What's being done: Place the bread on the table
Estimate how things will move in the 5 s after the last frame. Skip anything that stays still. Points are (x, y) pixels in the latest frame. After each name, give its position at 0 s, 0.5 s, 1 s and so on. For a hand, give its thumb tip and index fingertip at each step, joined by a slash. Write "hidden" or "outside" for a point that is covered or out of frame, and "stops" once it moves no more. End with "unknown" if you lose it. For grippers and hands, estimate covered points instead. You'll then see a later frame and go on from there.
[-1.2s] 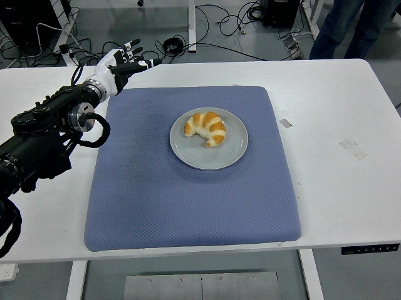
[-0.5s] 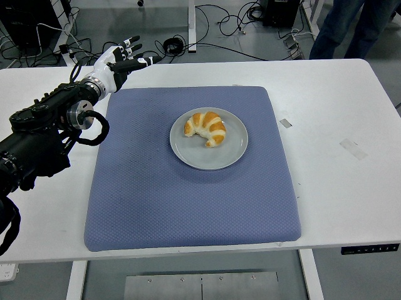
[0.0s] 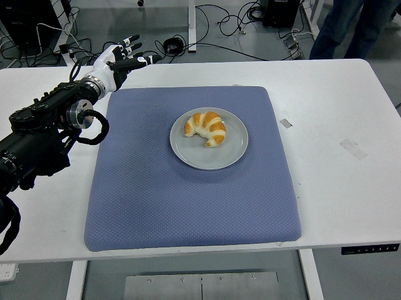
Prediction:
white and black robot hand: (161, 58)/(139, 36) (161, 56)/(139, 34) (164, 41)/(141, 19) (171, 30)/(147, 5) (188, 53)/(175, 15) (196, 79)/(198, 32) (209, 86)/(219, 34) (204, 99)/(221, 51) (199, 117)/(225, 75) (192, 135)/(221, 97) (194, 143)/(222, 107)

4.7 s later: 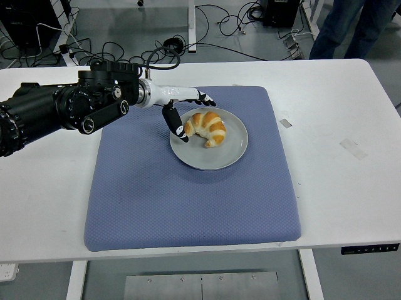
golden striped croissant: (206, 128) (206, 128) (205, 130) (203, 128) (198, 117) (170, 104) (157, 107) (155, 109) stops
white and black robot hand: (187, 141)/(216, 105) (197, 144)/(226, 107) (200, 133)/(218, 114) (201, 127)/(215, 115) (196, 115)/(208, 104) (168, 103)/(179, 91) (155, 106)/(166, 94) (153, 108)/(163, 96) (150, 109)/(160, 96) (149, 100)/(161, 55) (155, 49)/(145, 20)

